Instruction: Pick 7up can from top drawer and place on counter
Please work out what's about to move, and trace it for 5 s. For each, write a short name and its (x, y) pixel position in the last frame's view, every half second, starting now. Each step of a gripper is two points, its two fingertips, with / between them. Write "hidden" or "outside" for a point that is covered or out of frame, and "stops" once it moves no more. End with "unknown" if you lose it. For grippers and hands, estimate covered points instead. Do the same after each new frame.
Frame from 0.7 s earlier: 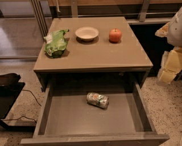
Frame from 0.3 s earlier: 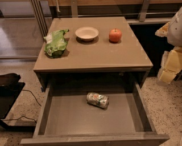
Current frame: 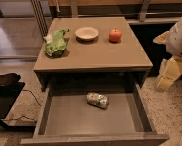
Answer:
robot gripper with yellow fingers: (158, 90)/(154, 41) (146, 100)/(142, 55) (139, 104)/(136, 60) (133, 107)/(131, 65) (120, 110)/(122, 73) (112, 113)/(116, 77) (108, 113)/(113, 80) (102, 114)/(108, 83) (98, 115)/(105, 86) (94, 117)/(103, 88) (90, 117)/(99, 92)

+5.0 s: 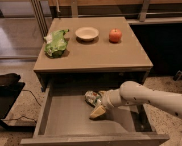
silver and green 7up can: (95, 99) (96, 96) (98, 93) (101, 88) (107, 79) (112, 67) (114, 53) (110, 49) (105, 45) (102, 44) (102, 44)
robot gripper with yellow fingers: (90, 117)/(99, 92) (93, 111)/(100, 90) (96, 105)/(102, 88) (100, 98)/(105, 83) (106, 90)/(111, 73) (111, 79)/(116, 61) (113, 66)/(118, 46) (109, 61)/(114, 43) (105, 56)/(110, 39) (101, 54)/(107, 39) (101, 54)/(107, 39)

